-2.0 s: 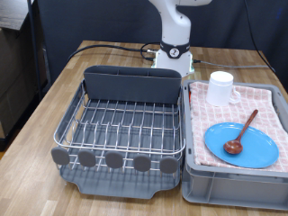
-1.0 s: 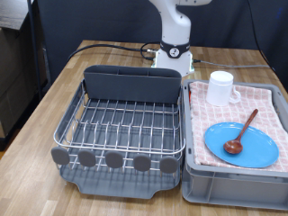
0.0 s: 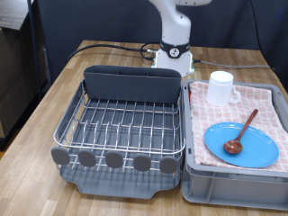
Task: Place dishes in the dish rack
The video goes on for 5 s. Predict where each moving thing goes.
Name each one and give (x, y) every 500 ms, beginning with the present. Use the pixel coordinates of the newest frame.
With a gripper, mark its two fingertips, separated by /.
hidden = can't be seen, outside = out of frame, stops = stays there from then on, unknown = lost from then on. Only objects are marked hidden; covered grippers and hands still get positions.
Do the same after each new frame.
gripper: outside outside (256, 20)/outside (245, 52)/(281, 61) (246, 62)/(282, 70) (247, 84)/(282, 92) (243, 103)/(277, 112) (238, 114)/(270, 125) (232, 123)/(263, 134) (232, 128)/(263, 139) (238, 135)/(256, 141)

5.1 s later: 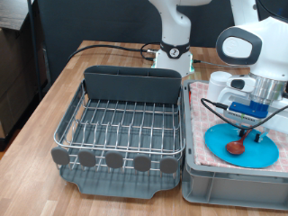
brown wooden spoon: (244, 136) (249, 136) (253, 122) (252, 99) (242, 86) (212, 73) (201, 62) (191, 56) (177, 49) (168, 47) (163, 48)
gripper: (240, 135)/(256, 140) (246, 136)/(250, 137) (249, 124)/(253, 125) (248, 103)/(251, 104) (242, 85)/(245, 86) (214, 75)/(216, 77) (199, 64)/(200, 65) (189, 58)/(190, 60) (174, 49)/(174, 51) (163, 48)/(163, 49) (161, 50)/(162, 51)

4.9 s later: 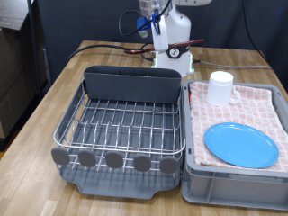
brown wooden spoon: (163, 47) (162, 51) (158, 59) (154, 61) (150, 65) (146, 71) (142, 76) (141, 78) stops
gripper: (161, 50)/(161, 51) (161, 53)/(161, 54) (158, 61)/(158, 62) (152, 65)/(152, 66) (150, 64)/(149, 66) (148, 65)/(148, 67) (147, 64)/(146, 70) (146, 59)/(145, 74) (160, 48)/(159, 61) (169, 40)/(171, 54) (178, 42)/(186, 55)

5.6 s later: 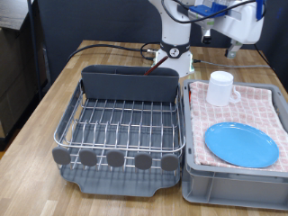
gripper: (205, 45)/(225, 57) (219, 49)/(243, 62) (221, 51)/(245, 65) (225, 61)/(250, 72) (225, 76)/(251, 85) (222, 95)/(247, 104) (222, 100)/(248, 106) (219, 107)/(244, 114) (217, 115)/(241, 123) (219, 121)/(243, 128) (220, 124)/(245, 131)

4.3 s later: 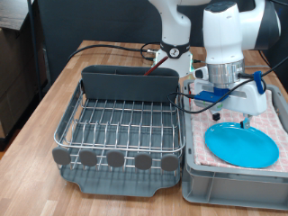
blue plate: (242, 145) (242, 145) (246, 147) (251, 147) (253, 147) (251, 142) (242, 129) (231, 114) (227, 104) (202, 92) (164, 76)
gripper: (218, 119)/(242, 127) (220, 123)/(245, 130) (222, 125)/(243, 131) (227, 128)/(231, 129) (226, 128)/(227, 128) (226, 118)/(227, 118) (220, 103)/(220, 103) (214, 83)/(214, 84) (211, 69)/(212, 69) (192, 61)/(192, 61) (148, 41)/(149, 42)

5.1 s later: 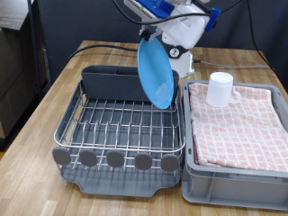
blue plate: (156, 73) (140, 68) (119, 64) (103, 57) (95, 64) (95, 80) (99, 92) (104, 101) (106, 105) (108, 109) (108, 110)
gripper: (144, 39)/(144, 40) (136, 36)/(136, 36) (107, 26)/(107, 27) (99, 22)/(99, 23) (92, 26)/(92, 27) (92, 46)/(93, 47) (97, 60)/(98, 60) (101, 69)/(101, 70) (103, 75)/(104, 76) (105, 79)/(106, 79) (105, 79)/(108, 82)

